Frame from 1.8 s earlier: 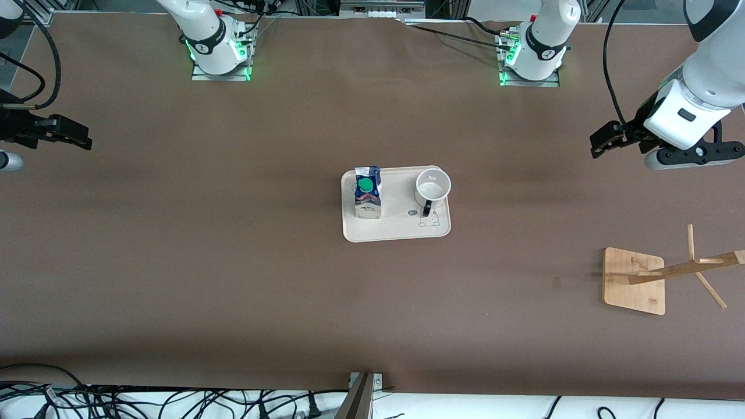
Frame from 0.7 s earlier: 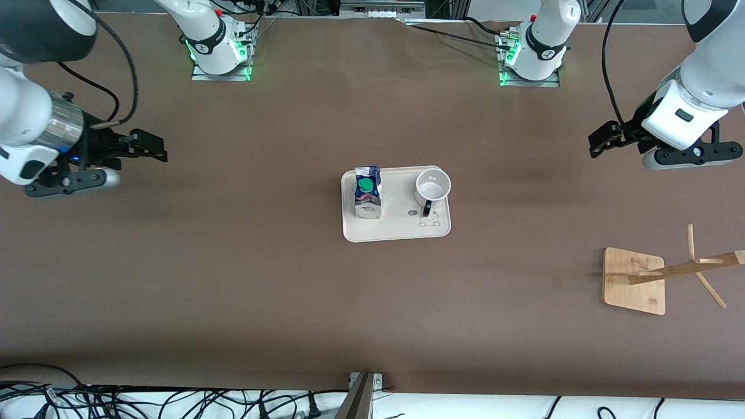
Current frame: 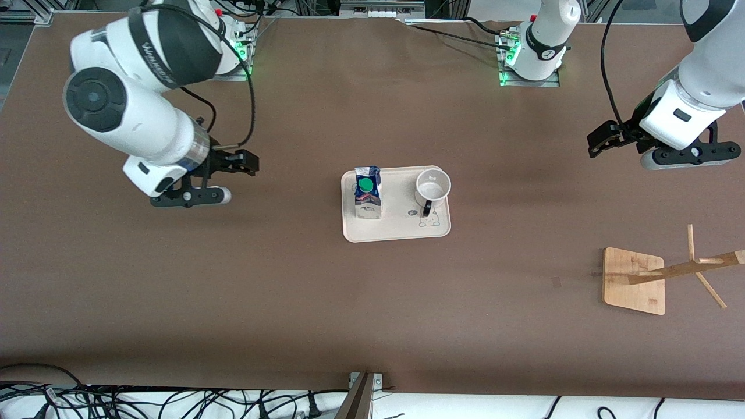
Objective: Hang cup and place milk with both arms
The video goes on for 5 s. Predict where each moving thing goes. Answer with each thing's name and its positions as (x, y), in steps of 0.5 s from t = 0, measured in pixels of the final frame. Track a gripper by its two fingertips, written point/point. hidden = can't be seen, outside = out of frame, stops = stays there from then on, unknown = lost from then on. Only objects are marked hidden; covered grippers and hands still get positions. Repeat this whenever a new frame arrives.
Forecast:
robot's left gripper: (592, 153)/(636, 150) (591, 153)/(636, 150) (591, 154)/(635, 150) (589, 154)/(633, 151) (590, 156)/(634, 153) (604, 162)/(647, 157) (620, 162)/(664, 155) (615, 158)/(659, 152) stops
robot's right gripper: (208, 174)/(249, 171) (268, 176)/(307, 179) (310, 173)/(346, 179) (324, 169)/(359, 177) (340, 162)/(375, 169) (351, 162)/(386, 168) (349, 168)/(384, 173) (347, 172)/(381, 177) (348, 174)/(378, 178) (354, 175)/(373, 178) (356, 170)/(377, 172)

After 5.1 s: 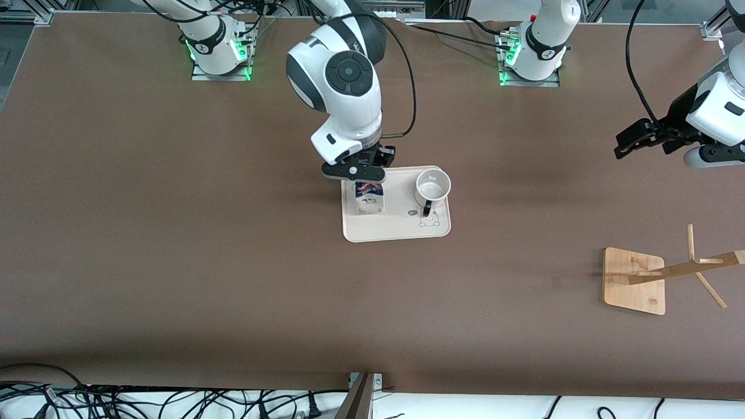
blue and white milk carton: (369, 187) (327, 185) (236, 193) (193, 191) (164, 189) (158, 185) (162, 183) (167, 183) stops
white smiley cup with black handle: (432, 189) (432, 189) (432, 189) (432, 189) (432, 189) (432, 189) (435, 190) (451, 203) (527, 233) (611, 242) (653, 243)
robot's left gripper: (618, 154)/(662, 150) (578, 163)/(621, 163) (519, 165)/(559, 171) (451, 168)/(485, 179) (405, 168)/(435, 180) (406, 178)/(434, 189) (416, 183)/(424, 187) (425, 193)/(427, 193) (509, 227)/(512, 227) (604, 232)/(607, 232) (641, 233)/(644, 233)
robot's right gripper: (354, 166)/(374, 168) (311, 158)/(334, 160) (201, 168)/(226, 170) (145, 179)/(169, 178) (124, 176)/(148, 173) (123, 172)/(145, 171) (130, 168)/(152, 171) (139, 169)/(159, 172) (137, 167)/(156, 171) (141, 171)/(160, 176) (131, 169)/(163, 176)

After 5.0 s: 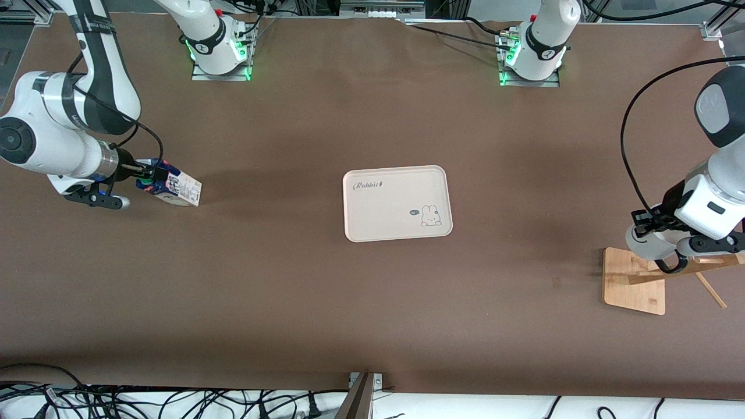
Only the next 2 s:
white smiley cup with black handle: (651, 243) (678, 244) (688, 254) (686, 276) (682, 267)
robot's left gripper: (639, 233)/(641, 233) (664, 233)/(667, 233) (673, 237)/(676, 237) (657, 236)/(690, 236) (634, 173)/(681, 179)
robot's right gripper: (133, 170)/(163, 176) (96, 167)/(134, 175) (80, 160)/(123, 164) (49, 159)/(101, 153) (33, 141)/(79, 141)

